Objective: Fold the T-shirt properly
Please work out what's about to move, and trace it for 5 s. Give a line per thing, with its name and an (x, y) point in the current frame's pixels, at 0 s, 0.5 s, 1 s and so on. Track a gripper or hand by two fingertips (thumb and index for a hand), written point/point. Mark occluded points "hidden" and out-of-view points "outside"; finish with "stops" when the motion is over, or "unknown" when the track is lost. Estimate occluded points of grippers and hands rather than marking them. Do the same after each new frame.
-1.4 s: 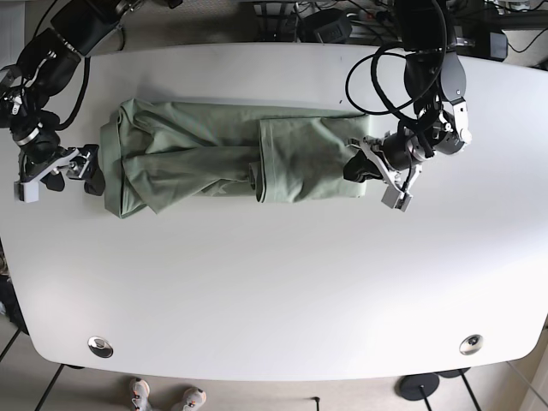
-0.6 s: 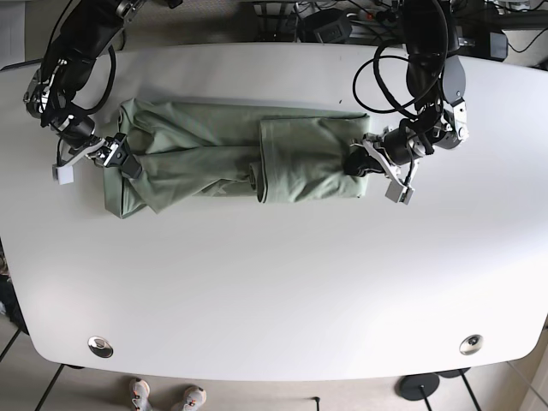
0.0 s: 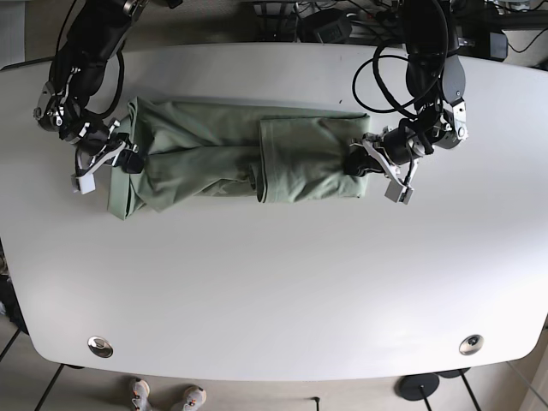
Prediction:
sage green shirt: (236, 156) (252, 157) (267, 159) (277, 160) (278, 159) (276, 158) (274, 158) (270, 162) (267, 166) (263, 170) (263, 171)
robot's left gripper: (354, 175)/(353, 175) (335, 173)/(334, 173) (330, 174)/(329, 174) (330, 174)/(329, 174) (357, 195)/(356, 195) (384, 168)/(383, 168) (373, 153)/(372, 152) (380, 156)/(379, 156) (397, 154)/(396, 153) stops
robot's right gripper: (137, 172)/(136, 171) (179, 184)/(177, 184) (304, 173)/(302, 175) (323, 165)/(319, 167) (330, 165)/(304, 183) (330, 171)/(301, 187) (354, 161)/(329, 179) (328, 135)/(300, 157) (328, 127)/(302, 151) (302, 154)/(292, 161) (309, 162)/(283, 176)

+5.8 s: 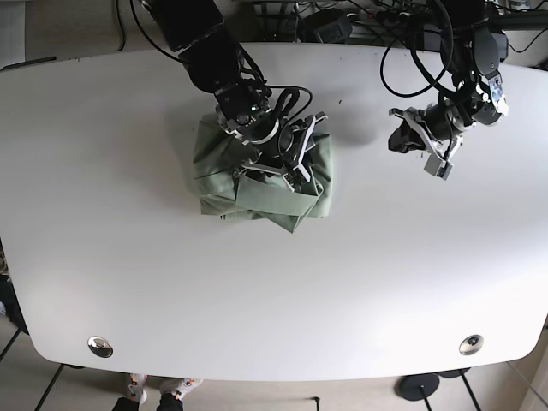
sage green shirt: (262, 172) (260, 177) (259, 179) (259, 180) (261, 182) (262, 182) (265, 180) (277, 185) (292, 197) (293, 202) (294, 206)
robot's left gripper: (396, 152)/(395, 152) (396, 152)/(395, 152) (396, 152)/(395, 152) (396, 152)/(395, 151) (396, 152)/(395, 151) (340, 161)/(339, 160) (294, 172)/(292, 172) (312, 182)/(311, 182) (303, 241)/(302, 240) (306, 284)/(298, 282) (311, 222)/(280, 215)
robot's right gripper: (307, 167)/(295, 174) (318, 180)/(282, 199) (302, 195)/(290, 201) (302, 208)/(299, 209) (317, 212)/(314, 214) (284, 238)/(238, 252) (215, 229)/(209, 232) (209, 215)/(204, 217) (235, 163)/(229, 166) (242, 170)/(236, 173) (188, 191)/(181, 193)

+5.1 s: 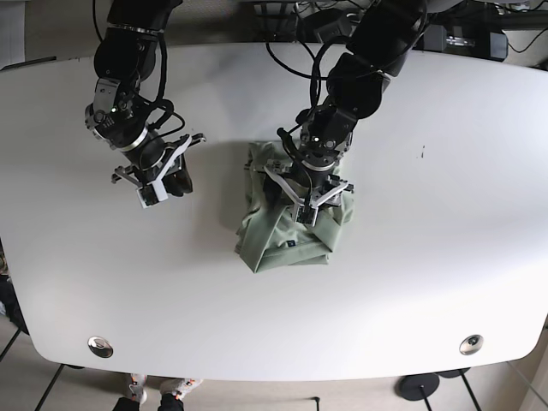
sage green shirt: (295, 207) (421, 196) (532, 155) (536, 151) (536, 151) (536, 151) (536, 151) (529, 164) (496, 232) (462, 299) hidden
orange T-shirt with black lettering: hidden hidden hidden hidden hidden (213, 344) (244, 263) (269, 199) (269, 199) (269, 199) (264, 202)
human hand: outside outside outside outside outside outside outside (368, 396)/(364, 382) (405, 377)/(395, 356) (441, 358)/(425, 331) outside
robot's left gripper: (314, 218)/(284, 211) (454, 201)/(429, 192) outside/(538, 151) (509, 215)/(483, 201) (358, 157)/(327, 140) (374, 58)/(354, 51) (384, 72)/(365, 68) (396, 117)/(360, 110) (453, 131)/(419, 129) (496, 125)/(462, 126) (497, 132)/(463, 134)
robot's right gripper: (186, 192)/(180, 194) (187, 191)/(180, 194) (186, 195)/(179, 198) (177, 198)/(170, 200) (171, 155)/(164, 158) (164, 78)/(157, 80) (163, 78)/(156, 81) (159, 132)/(151, 135) (230, 161)/(195, 185) (337, 141)/(322, 179) (356, 146)/(343, 180)

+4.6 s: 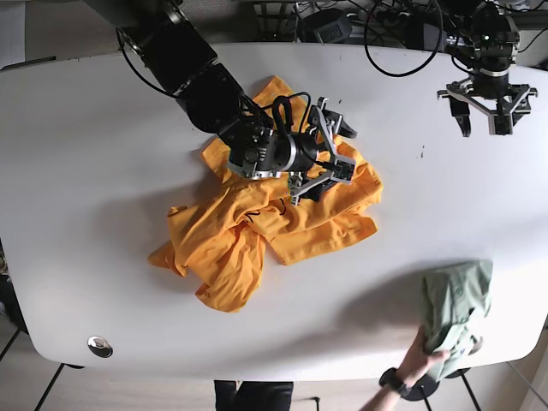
orange T-shirt with black lettering: (269, 199) (263, 203) (243, 212) (244, 224) (262, 279) (264, 319) (251, 329) (250, 328) (248, 327) (244, 327) (253, 330)
robot's left gripper: (501, 128)/(468, 129) (495, 129)/(462, 130) (496, 128)/(463, 129) (495, 130)/(462, 132) (461, 148)/(427, 144) (433, 155)/(399, 146) (378, 193)/(343, 175) (300, 241)/(270, 223) (237, 241)/(209, 223) (245, 251)/(218, 232) (216, 263)/(187, 244)
robot's right gripper: (349, 140)/(335, 177) (349, 157)/(332, 190) (328, 176)/(319, 190) (334, 209)/(333, 211) (278, 390)/(276, 392) outside outside outside outside outside outside

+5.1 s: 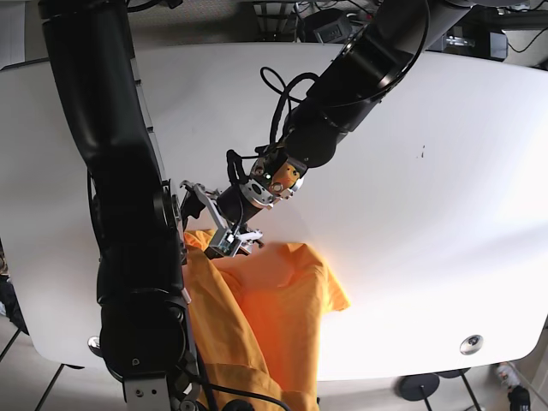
orange T-shirt with black lettering: (255, 331) (268, 331) (281, 332) (289, 332) (287, 332) (286, 329) (284, 324) (324, 342) (365, 369) (326, 319) (302, 284)
robot's left gripper: (211, 261)/(182, 241) (301, 238)/(268, 221) (375, 232)/(342, 226) (364, 249)/(334, 247) (338, 262)/(309, 260) (334, 261)/(332, 261) (377, 279)/(376, 279) (466, 369)/(464, 369) outside (456, 320)/(454, 320) (418, 223)/(416, 223)
robot's right gripper: outside outside outside outside outside outside outside outside outside (113, 369)/(111, 370) (137, 263)/(108, 270)

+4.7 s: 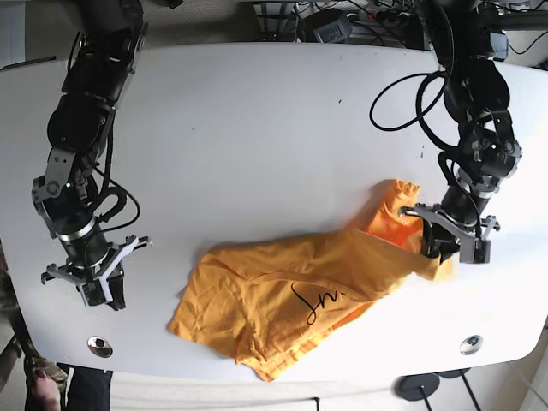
orange T-shirt with black lettering: (301, 284) (303, 284) (305, 284) (305, 284) (301, 276) (328, 307) (334, 362) (293, 294) (263, 238) (260, 217) (260, 213)
robot's left gripper: (431, 267)/(429, 266) (415, 217)/(413, 217) (415, 215)/(413, 215) (415, 216)/(413, 216) (417, 226)/(415, 226) (467, 361)/(465, 361) outside (419, 298)/(416, 298) (405, 172)/(404, 171) (415, 136)/(396, 133) (418, 133)/(396, 124)
robot's right gripper: (116, 305)/(114, 305) (186, 259)/(144, 272) (243, 258)/(208, 268) (251, 247)/(220, 256) (230, 242)/(228, 243) (170, 384)/(167, 385) outside (118, 298)/(116, 298) (94, 191)/(92, 191) (109, 158)/(107, 158) (113, 159)/(111, 159)

